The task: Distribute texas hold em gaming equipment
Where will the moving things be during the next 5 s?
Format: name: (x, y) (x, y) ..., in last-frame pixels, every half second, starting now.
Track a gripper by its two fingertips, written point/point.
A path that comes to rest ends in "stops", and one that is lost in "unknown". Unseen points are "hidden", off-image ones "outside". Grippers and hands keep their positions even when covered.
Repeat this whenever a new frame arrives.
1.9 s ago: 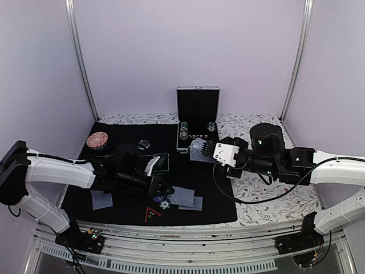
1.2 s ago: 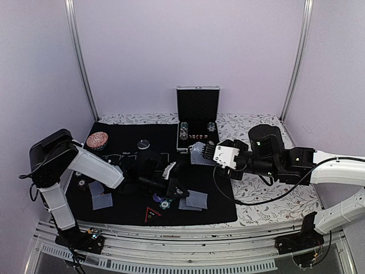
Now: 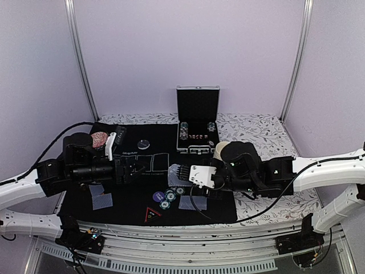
deck of blue-backed cards: (181, 176) (173, 172) (167, 173) (163, 169) (160, 164) (159, 160) (160, 157) stops
left gripper: (147, 163)/(145, 170) (144, 168)/(141, 174) (157, 161)/(155, 165) (161, 157)/(159, 162) (161, 155)/(160, 161) (160, 151)/(159, 157) (158, 152)/(158, 156) (153, 148)/(152, 152) (151, 149)/(150, 153) (152, 152)/(152, 155) (153, 154)/(152, 157)
right gripper: (177, 172)/(180, 178) (171, 168)/(173, 174) (164, 170)/(166, 175) (161, 166)/(163, 171) (158, 160)/(160, 165) (157, 157)/(159, 162) (159, 152)/(161, 158) (160, 151)/(162, 157) stops

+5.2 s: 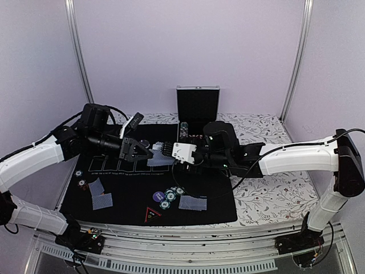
deck of blue-backed cards: (161, 154) (161, 154) (162, 154) (163, 154) (163, 154) (163, 154) (166, 154) (172, 152) (179, 152) (184, 153) (186, 152)
red face card: hidden hidden hidden hidden (163, 158) (163, 161) (162, 158) (154, 136) (126, 126) (103, 143) (97, 162)
left gripper: (153, 154)/(152, 157) (155, 153)/(154, 156) (155, 153)/(154, 156) (154, 154)/(153, 157) (154, 156)/(153, 159) (155, 158)/(153, 161) (152, 155)/(151, 157) (144, 135)/(143, 137) (120, 124)/(120, 126) (102, 141)/(101, 143) (97, 162)/(95, 164)
right gripper: (161, 148)/(163, 154) (163, 146)/(164, 152) (163, 147)/(165, 153) (164, 147)/(165, 153) (164, 147)/(165, 153) (164, 147)/(165, 153) (166, 147)/(167, 153) (170, 146)/(172, 152) (177, 146)/(179, 152) (184, 148)/(186, 153) (189, 148)/(190, 153)

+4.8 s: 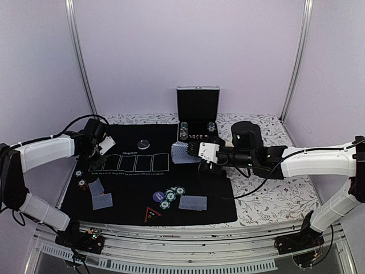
deck of blue-backed cards: (185, 153) (189, 151) (192, 146) (193, 145) (194, 144) (196, 143) (196, 143) (196, 142) (197, 140) (189, 134) (177, 128)
left gripper: (98, 162)/(96, 164) (95, 162)/(93, 164) (93, 167)/(91, 169) (93, 168)/(91, 170) (93, 169)/(91, 171) (92, 170)/(90, 172) (91, 170)/(90, 173) (91, 166)/(89, 174) (103, 133)/(101, 148) (119, 101)/(128, 116) (148, 112)/(151, 120)
right gripper: (187, 148)/(189, 154) (192, 146)/(193, 152) (197, 141)/(198, 147) (198, 140)/(199, 146) (199, 139)/(200, 145) (200, 138)/(201, 144) (201, 138)/(202, 143) (202, 136)/(203, 142) (203, 134)/(204, 140) (193, 126)/(193, 133) (177, 120)/(177, 127)

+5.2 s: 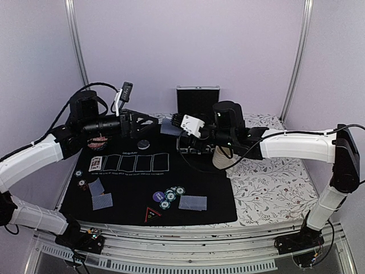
deck of blue-backed cards: (173, 127) (170, 130) (169, 131) (167, 130) (164, 131) (163, 133) (163, 134) (163, 135) (163, 139) stops
left gripper: (158, 119)/(157, 124) (167, 125)/(167, 129) (167, 128)/(167, 132) (168, 125)/(167, 128) (166, 123)/(165, 126) (165, 124)/(164, 127) (164, 125)/(164, 128) (164, 125)/(164, 129) (164, 127)/(162, 133) stops
right gripper: (172, 119)/(172, 126) (167, 121)/(168, 128) (167, 122)/(167, 128) (167, 122)/(167, 128) (166, 123)/(167, 129) (166, 125)/(166, 131) (165, 127)/(166, 133) (164, 129)/(165, 135) (161, 132)/(162, 138) (158, 132)/(160, 137) (158, 130)/(160, 136)

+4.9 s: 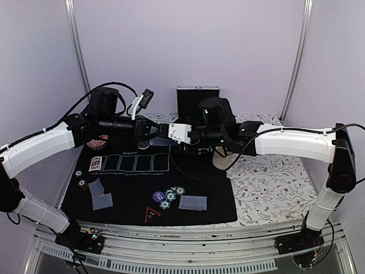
left gripper: (161, 127)/(160, 134) (161, 127)/(160, 134) (162, 128)/(161, 135) (162, 128)/(161, 135) (161, 129)/(160, 135) (161, 129)/(160, 135) (161, 130)/(160, 135) (158, 126)/(157, 130) (154, 122)/(154, 126) (154, 125)/(153, 128) (156, 127)/(155, 129)

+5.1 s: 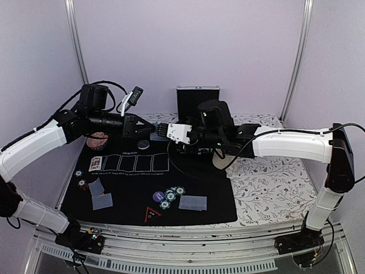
deck of blue-backed cards: (163, 132) (165, 133) (177, 137) (178, 140) (182, 144) (185, 144) (185, 144) (185, 144) (185, 143) (184, 140) (179, 139)
black-suit number card: (162, 132) (160, 131) (140, 122) (122, 140) (117, 152) (114, 160) (112, 164) stops
left gripper: (156, 127)/(156, 130) (153, 126)/(152, 128) (132, 117)/(132, 119) (119, 142)/(118, 144) (114, 153)/(113, 156) (110, 163)/(109, 166) (108, 168)/(107, 170) (108, 168)/(107, 171) (108, 158)/(108, 167) (117, 100)/(131, 119) (159, 127)/(165, 136)
right gripper: (157, 129)/(159, 135) (160, 131)/(162, 136) (170, 132)/(171, 138) (172, 136)/(174, 141) (177, 139)/(179, 145) (180, 140)/(181, 146) (181, 140)/(182, 146) (181, 140)/(183, 145) (181, 139)/(183, 145) (180, 135)/(182, 141) (174, 135)/(176, 140)

